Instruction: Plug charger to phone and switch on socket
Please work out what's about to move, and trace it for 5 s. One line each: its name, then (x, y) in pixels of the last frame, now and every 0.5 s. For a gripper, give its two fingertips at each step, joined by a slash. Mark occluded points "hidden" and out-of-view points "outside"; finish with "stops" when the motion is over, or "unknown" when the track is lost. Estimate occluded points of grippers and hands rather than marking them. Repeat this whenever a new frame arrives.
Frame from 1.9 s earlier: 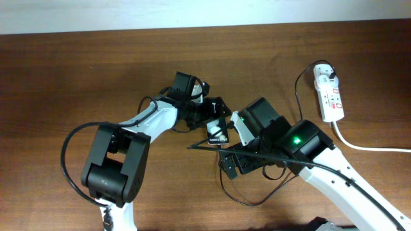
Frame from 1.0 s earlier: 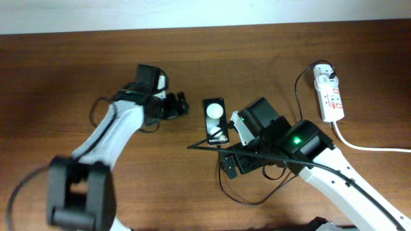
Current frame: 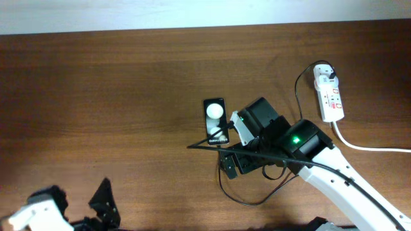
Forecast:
robot's left gripper: (67, 186)/(109, 175) (64, 220)/(106, 206) outside/(100, 230) outside/(100, 230) outside/(100, 230) outside/(100, 230) outside/(100, 230) outside/(100, 230) outside/(100, 230) (58, 196)/(96, 179) (97, 154)/(126, 143)
robot's right gripper: (221, 166)/(250, 153) (221, 166)/(250, 153) (232, 155)/(245, 150) (316, 111)/(316, 111) (349, 91)/(349, 91) (342, 90)/(342, 90) (336, 90)/(336, 90) (338, 107)/(338, 107) (318, 90)/(318, 91) (336, 148)/(336, 148) (349, 166)/(350, 166)

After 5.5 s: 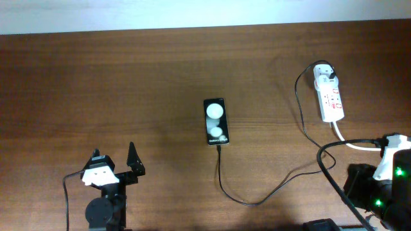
robot's right gripper: (349, 167)/(352, 168) (328, 162)/(373, 174) (320, 189)/(362, 200) (345, 197)/(385, 203) (315, 130)/(345, 138) (297, 136)/(330, 139) (292, 138)/(327, 137) stops

